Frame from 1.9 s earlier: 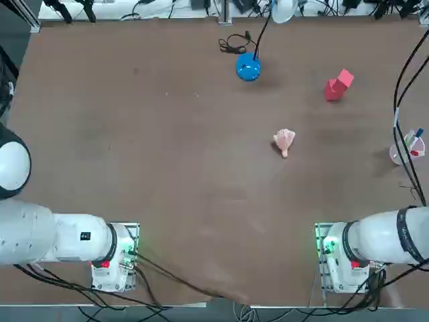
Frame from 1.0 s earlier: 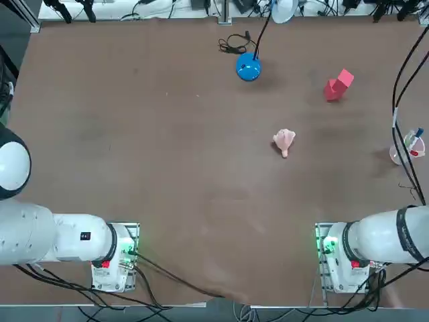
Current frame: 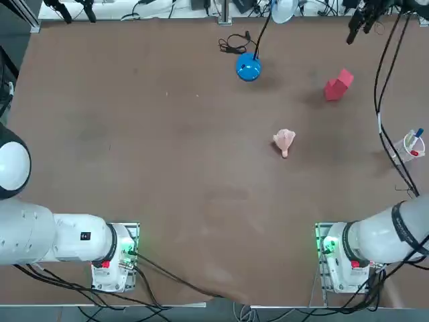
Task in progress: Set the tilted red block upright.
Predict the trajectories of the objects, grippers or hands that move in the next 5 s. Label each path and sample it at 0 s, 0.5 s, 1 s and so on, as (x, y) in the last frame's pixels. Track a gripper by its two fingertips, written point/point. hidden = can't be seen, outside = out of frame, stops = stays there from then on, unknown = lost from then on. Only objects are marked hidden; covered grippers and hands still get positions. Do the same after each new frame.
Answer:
right gripper: (349, 44)/(366, 33) (346, 56)/(357, 40) (345, 66)/(353, 49) (344, 74)/(350, 57) (341, 82)/(347, 65) (340, 84)/(346, 68) (340, 85)/(346, 69) (340, 86)/(345, 71) (340, 83)/(349, 70) (340, 78)/(354, 68) (338, 76)/(353, 69)

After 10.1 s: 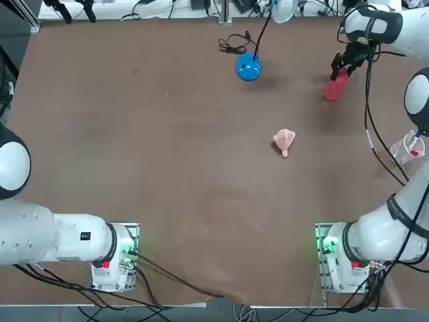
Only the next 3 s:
right gripper: (332, 80)/(349, 74) (332, 79)/(349, 75) (336, 73)/(351, 70) (345, 55)/(363, 51) (355, 31)/(375, 27) (366, 18)/(389, 17) (373, 17)/(398, 17)

